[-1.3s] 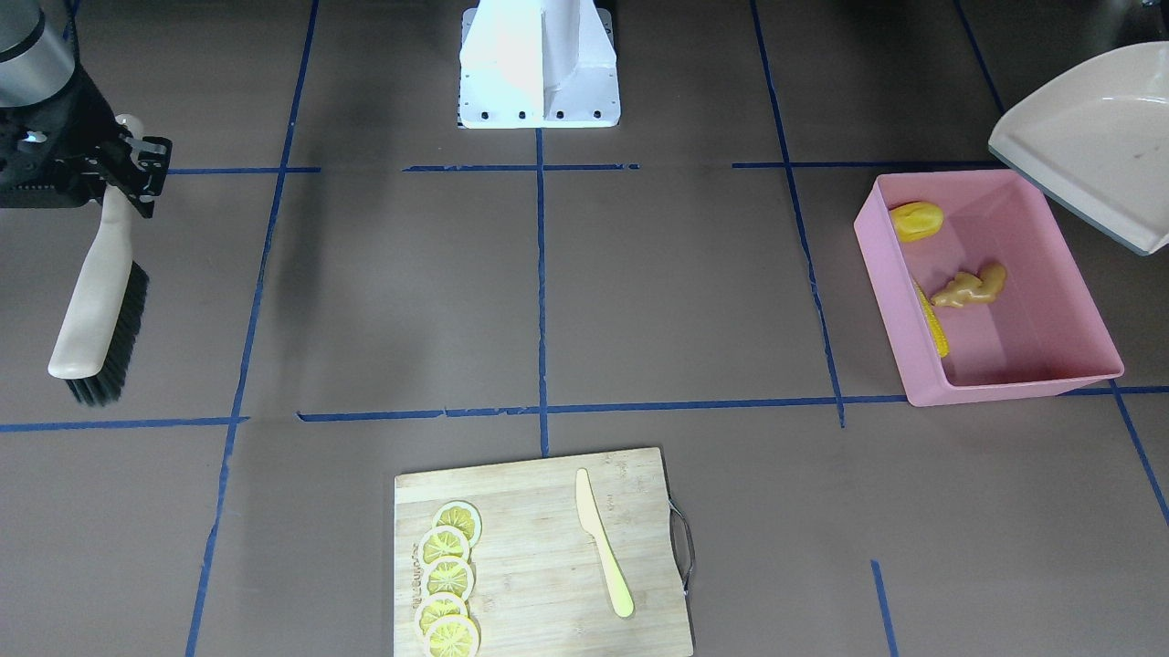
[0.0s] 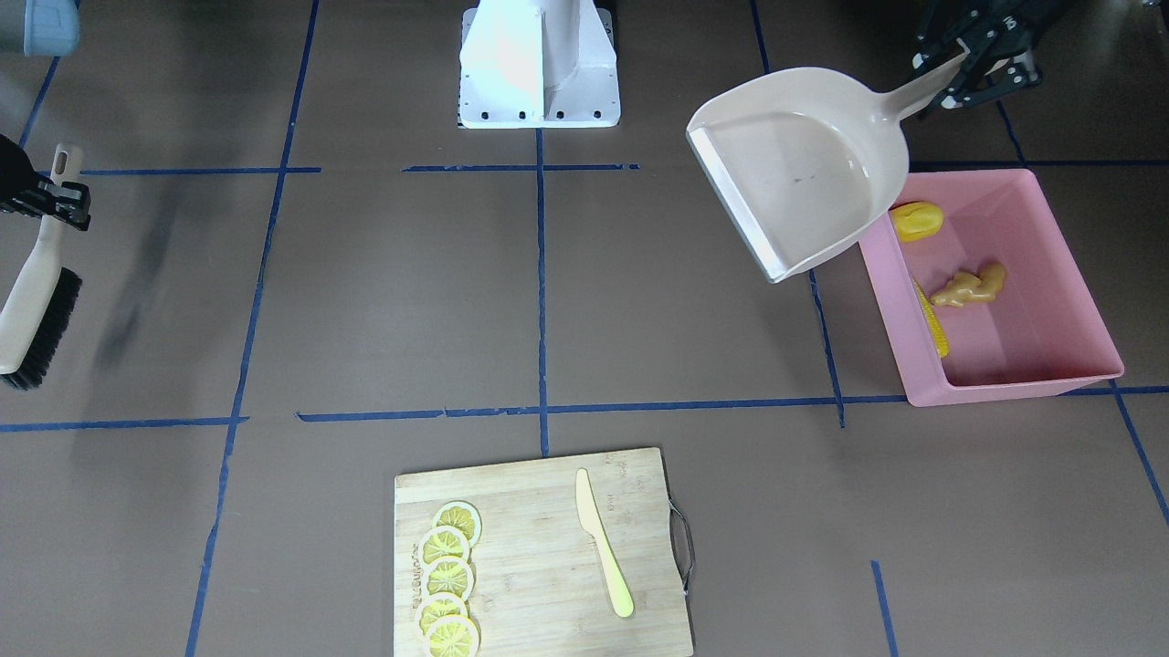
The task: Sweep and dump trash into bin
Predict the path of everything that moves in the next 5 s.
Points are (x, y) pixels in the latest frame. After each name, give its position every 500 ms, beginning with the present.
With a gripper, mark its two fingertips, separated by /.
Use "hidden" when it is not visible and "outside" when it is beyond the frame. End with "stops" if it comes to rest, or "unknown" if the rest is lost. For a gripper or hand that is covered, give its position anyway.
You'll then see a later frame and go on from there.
white brush with black bristles: (36, 301) (53, 294) (70, 288) (89, 286) (108, 285) stops
white dustpan: (806, 161) (769, 176) (742, 187) (737, 192) (732, 196) (711, 210) (688, 227) (675, 248) (661, 268) (650, 285) (650, 285)
robot's left gripper: (923, 118)/(907, 96) (874, 137)/(859, 115) (850, 150)/(837, 128) (845, 154)/(832, 132) (845, 157)/(832, 135) (823, 180)/(812, 158) (777, 207)/(770, 185) (744, 235)/(739, 214) (731, 271)/(727, 250) (722, 287)/(715, 246) (722, 287)/(712, 233)
robot's right gripper: (90, 224)/(69, 221) (102, 222)/(82, 219) (108, 219)/(88, 216) (112, 217)/(91, 214) (129, 219)/(65, 209) (116, 224)/(46, 212) (61, 242)/outside (2, 254)/outside outside stops

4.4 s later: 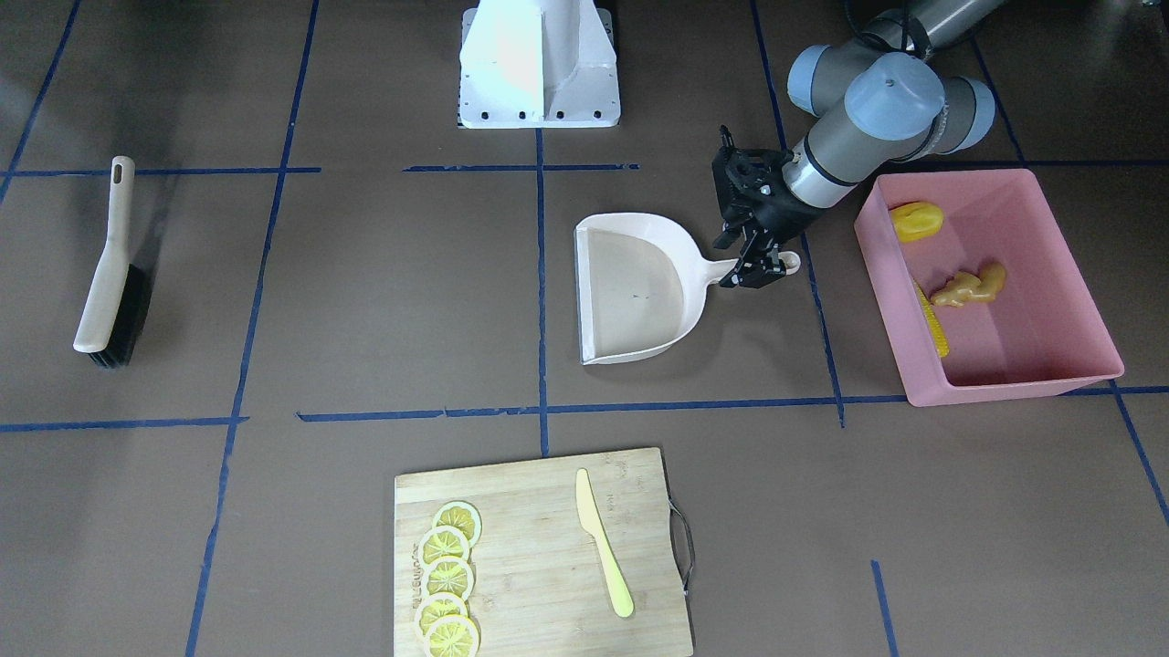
robot's left gripper: (724, 284)/(718, 253) (721, 289)/(712, 234) (760, 277)/(743, 219) (967, 254)/(906, 197) outside/(1128, 210) outside outside outside outside outside outside

